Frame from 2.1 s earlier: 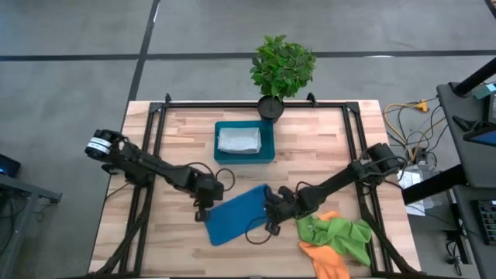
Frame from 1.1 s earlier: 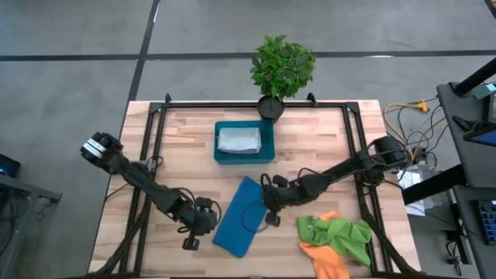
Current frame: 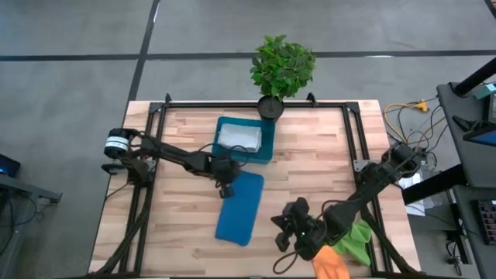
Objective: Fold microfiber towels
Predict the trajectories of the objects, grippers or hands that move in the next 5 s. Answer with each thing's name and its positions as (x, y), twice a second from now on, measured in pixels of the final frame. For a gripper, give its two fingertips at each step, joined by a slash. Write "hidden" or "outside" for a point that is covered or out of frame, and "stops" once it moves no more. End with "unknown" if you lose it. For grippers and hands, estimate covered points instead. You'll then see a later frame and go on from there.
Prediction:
robot's left gripper: (233, 177)/(233, 177) (215, 201)/(215, 201) (222, 229)/(222, 229) (214, 256)/(214, 256) (220, 244)/(214, 247) (226, 238)/(218, 240) (227, 241)/(227, 242) (230, 247)/(230, 247) (236, 246)/(236, 246) (236, 237)/(236, 237) (236, 236)/(236, 236)
robot's right gripper: (271, 217)/(271, 217) (266, 195)/(266, 195) (267, 200)/(267, 200) (277, 215)/(277, 215) (279, 215)/(279, 215) (281, 217)/(281, 217) (277, 220)/(277, 220) (272, 229)/(272, 226) (270, 236)/(269, 225) (267, 248)/(264, 235) (258, 252)/(255, 238)

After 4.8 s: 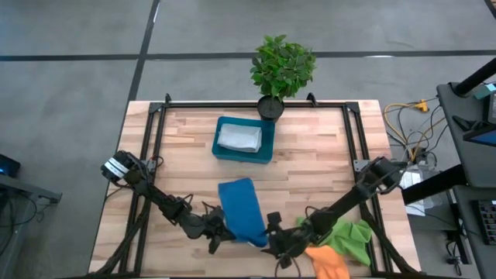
robot's left gripper: (236, 237)/(236, 237) (236, 236)/(236, 236) (236, 235)/(236, 235) (236, 235)/(236, 235) (231, 246)/(231, 246) (228, 242)/(228, 242) (223, 218)/(223, 218) (222, 203)/(222, 203) (222, 199)/(222, 199) (222, 192)/(223, 194) (222, 210)/(221, 217)
robot's right gripper: (261, 250)/(258, 236) (263, 244)/(260, 230) (266, 244)/(264, 237) (262, 243)/(262, 243) (266, 249)/(266, 249) (258, 228)/(258, 228) (256, 210)/(256, 210) (254, 199)/(254, 199) (254, 198)/(254, 198) (252, 188)/(252, 185) (251, 210)/(250, 203)

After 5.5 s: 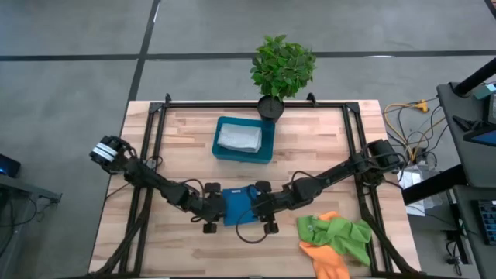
blue microfiber towel: (241, 206) (240, 206) (240, 206) (238, 205) (237, 205) (235, 206) (236, 204) (239, 201) (241, 198) (238, 158) (235, 145)
robot's left gripper: (226, 209)/(226, 215) (228, 208)/(228, 213) (228, 206)/(229, 211) (230, 206)/(230, 211) (233, 216)/(232, 222) (231, 217)/(229, 228) (224, 214)/(224, 226) (223, 215)/(223, 215) (225, 194)/(225, 194) (220, 149)/(220, 149) (221, 132)/(221, 132)
robot's right gripper: (252, 215)/(251, 209) (249, 218)/(248, 210) (255, 225)/(251, 214) (253, 214)/(251, 206) (247, 216)/(247, 216) (244, 220)/(244, 220) (243, 219)/(242, 219) (246, 215)/(246, 215) (251, 185)/(251, 185) (249, 148)/(249, 148) (250, 129)/(250, 129)

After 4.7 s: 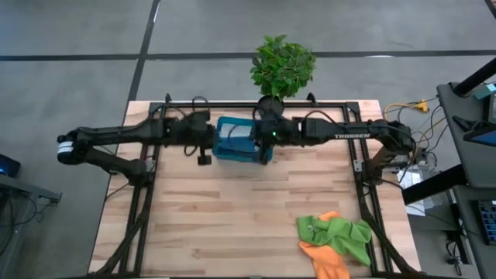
robot's left gripper: (220, 139)/(220, 139) (220, 138)/(220, 138) (219, 140)/(219, 140) (221, 131)/(221, 131) (220, 124)/(220, 124) (219, 113)/(222, 120) (209, 107)/(211, 110) (207, 110)/(208, 111) (206, 115)/(206, 115) stops
robot's right gripper: (250, 136)/(250, 136) (248, 135)/(248, 135) (247, 140)/(247, 140) (249, 134)/(249, 134) (246, 127)/(247, 127) (249, 123)/(252, 118) (240, 131)/(240, 130) (245, 136)/(245, 135) (240, 132)/(240, 132) (241, 137)/(241, 137) (233, 141)/(233, 141)

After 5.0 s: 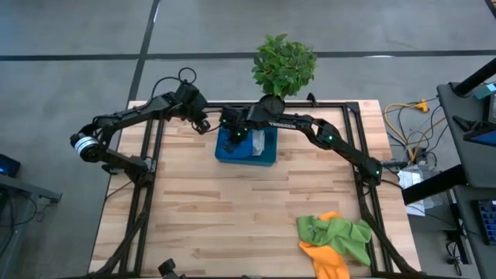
robot's left gripper: (206, 116)/(206, 116) (206, 116)/(206, 116) (216, 123)/(216, 123) (224, 124)/(224, 124) (221, 122)/(221, 122) (218, 132)/(218, 132) (218, 140)/(218, 140) (228, 138)/(228, 138) (232, 176)/(232, 176) (235, 205)/(235, 205) (234, 193)/(234, 193)
robot's right gripper: (233, 141)/(233, 141) (228, 133)/(228, 132) (240, 116)/(240, 116) (267, 120)/(267, 120) (267, 131)/(267, 131) (267, 132)/(267, 132) (268, 139)/(268, 139) (282, 169)/(282, 169) (258, 217)/(258, 217) (308, 198)/(308, 198) (324, 205)/(323, 203)

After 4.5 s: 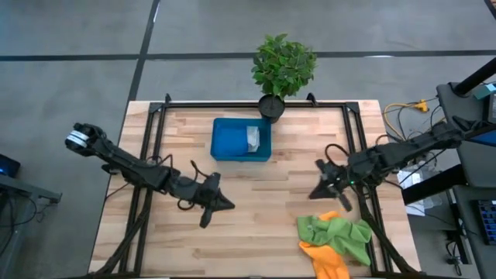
green microfiber towel: (337, 236) (337, 236) (337, 236) (337, 236) (337, 236) (337, 236) (336, 236) (335, 236) (318, 221) (309, 211) (309, 210)
orange microfiber towel: (325, 253) (325, 253) (325, 253) (325, 253) (325, 253) (325, 253) (325, 253) (325, 253) (319, 251) stops
robot's left gripper: (235, 205)/(235, 205) (234, 193)/(234, 193) (230, 188)/(230, 188) (227, 188)/(227, 188) (227, 184)/(227, 184) (228, 180)/(228, 180) (228, 180)/(228, 180) (229, 179)/(229, 179) (245, 175)/(245, 176) (275, 181)/(275, 188) (270, 173)/(274, 177)
robot's right gripper: (308, 198)/(308, 198) (324, 205)/(323, 203) (321, 217)/(319, 210) (326, 224)/(324, 218) (328, 229)/(327, 226) (321, 225)/(321, 225) (323, 225)/(322, 221) (317, 225)/(317, 225) (302, 208)/(302, 208) (298, 199)/(298, 199) (298, 197)/(298, 197)

